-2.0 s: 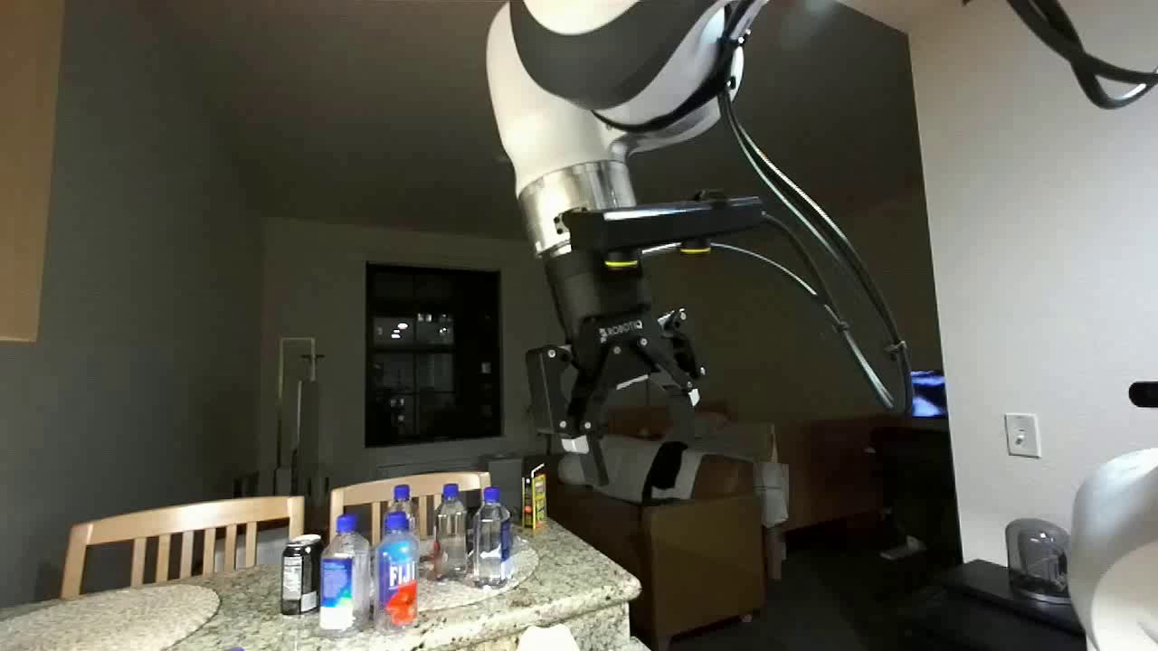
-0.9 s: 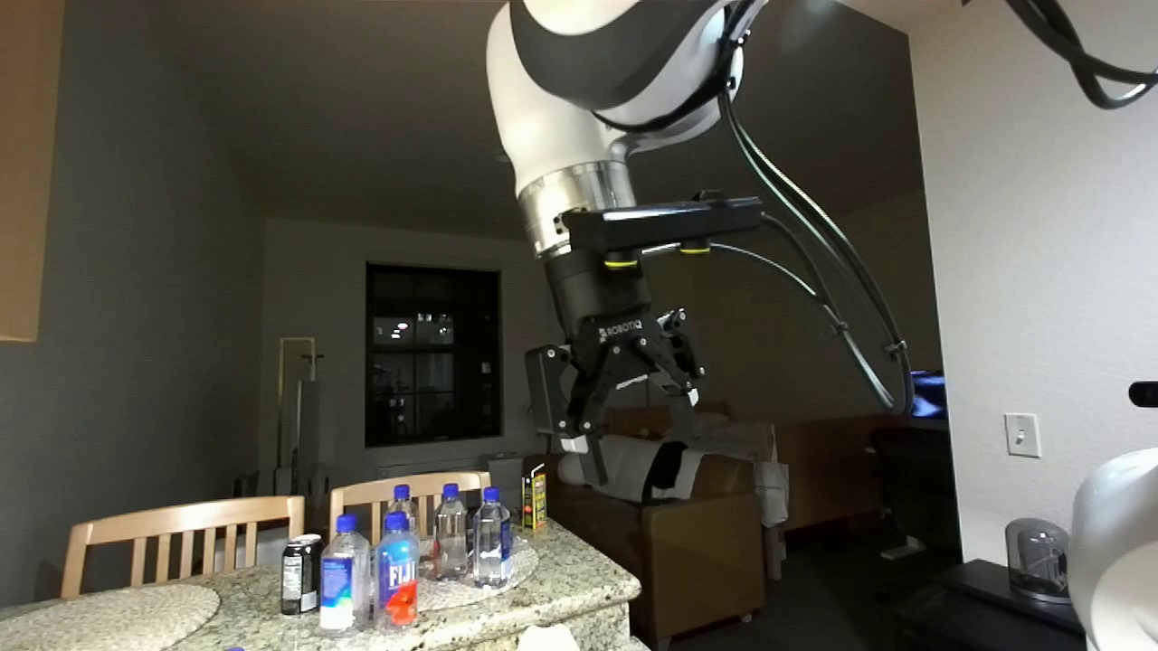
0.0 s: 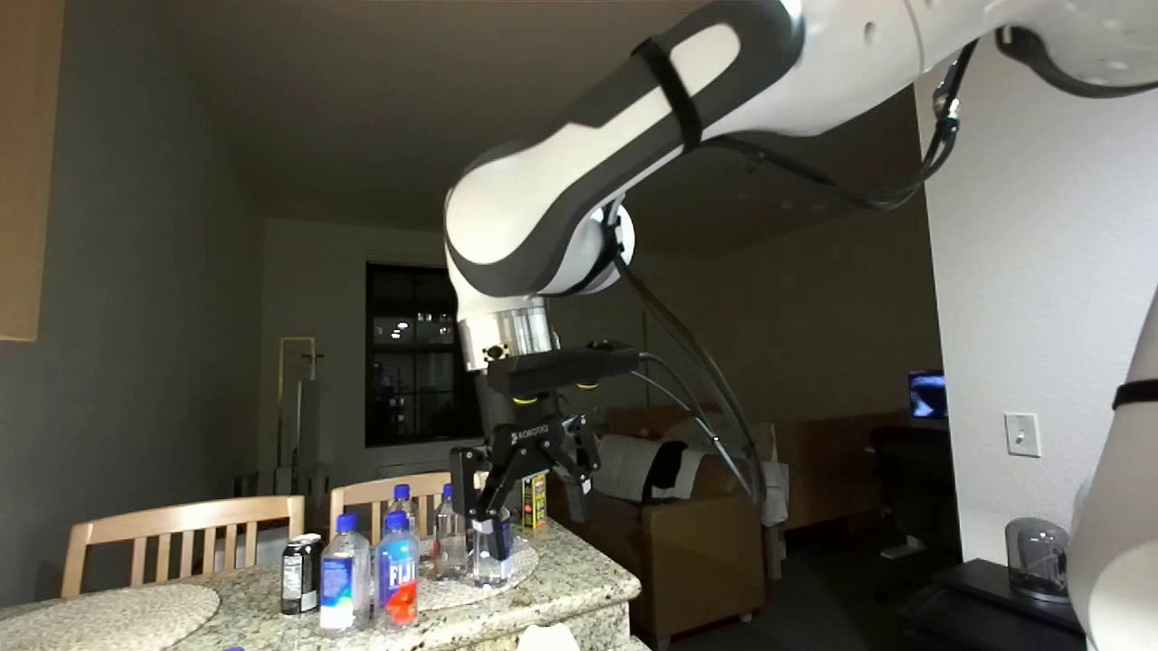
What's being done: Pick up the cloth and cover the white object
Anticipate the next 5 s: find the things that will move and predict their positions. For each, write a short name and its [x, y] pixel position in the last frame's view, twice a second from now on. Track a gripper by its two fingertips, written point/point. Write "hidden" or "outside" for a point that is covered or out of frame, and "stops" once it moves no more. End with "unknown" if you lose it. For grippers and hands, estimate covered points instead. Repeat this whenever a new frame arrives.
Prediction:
gripper: [579, 520]/[504, 554] [530, 558]/[466, 586] [500, 619]/outside outside outside outside outside outside outside outside outside

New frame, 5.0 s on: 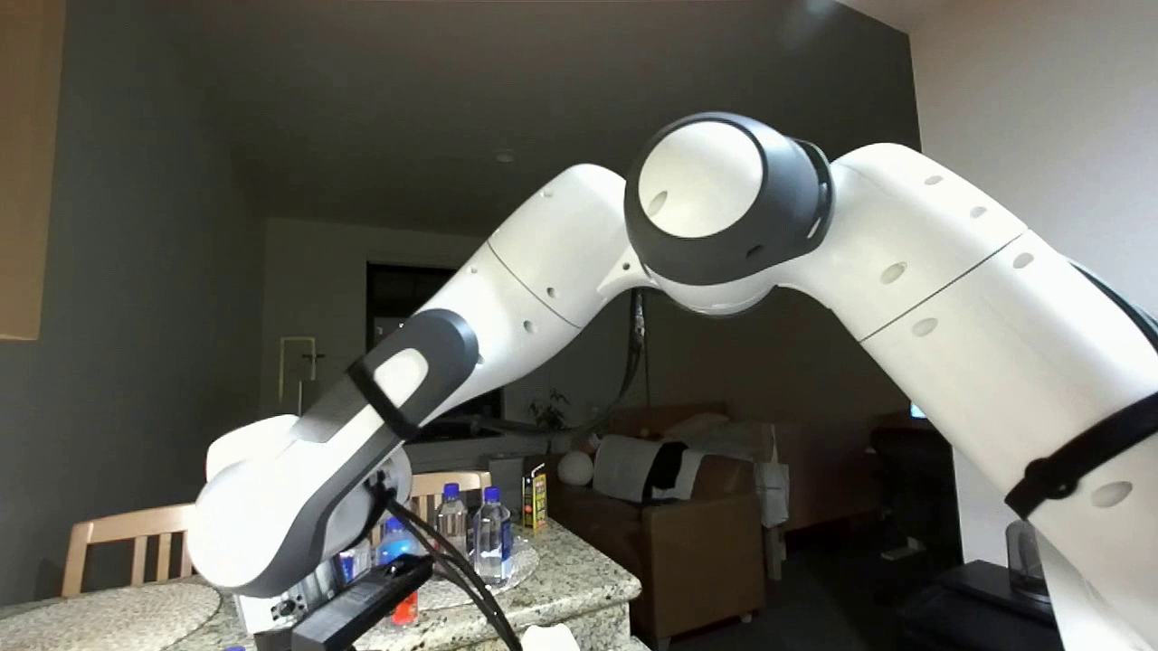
gray cloth: hidden [445, 646] [468, 634] [493, 622] [518, 609] [552, 600] [577, 613] [591, 632] [587, 640] [566, 640] [566, 640]
gripper: outside outside [476, 592]/[470, 601] [498, 582]/[493, 590] [516, 550]/[512, 555] [559, 543]/[557, 546] [596, 577]/[595, 578] [634, 621]/[632, 621] [639, 639]/[635, 640] [626, 637]/[613, 642] [596, 586]/[572, 600]

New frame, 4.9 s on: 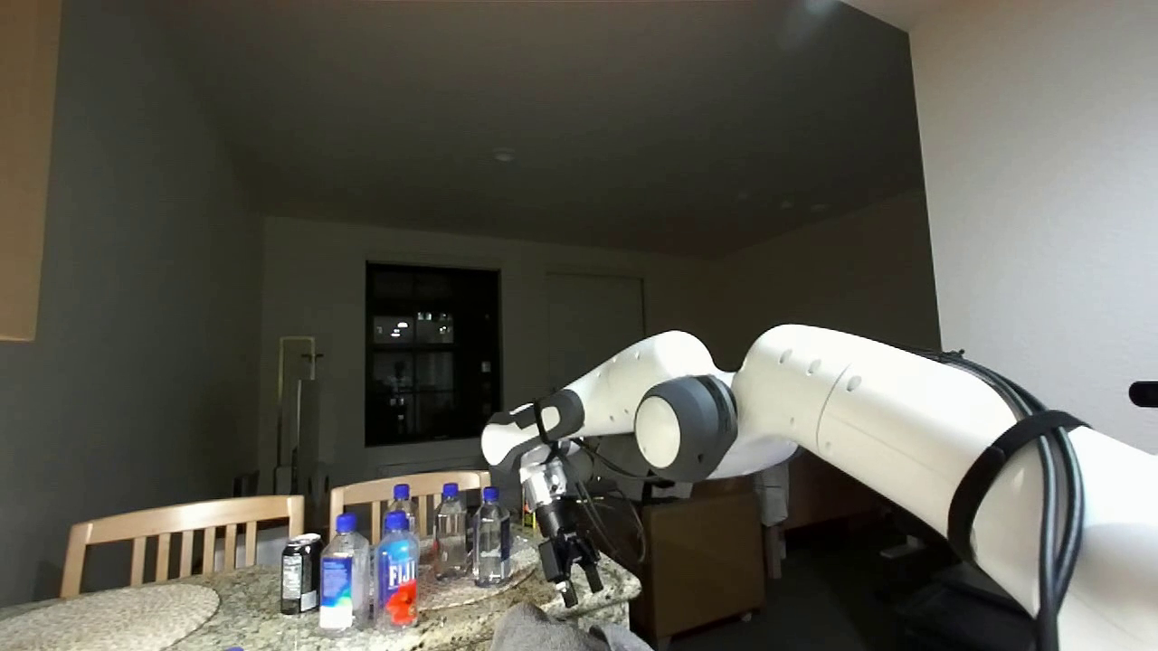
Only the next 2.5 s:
gripper: [601, 594]/[577, 607] [563, 536]/[527, 553] [537, 513]/[490, 528] [560, 482]/[511, 497] [573, 463]/[519, 481] [573, 476]/[511, 493]

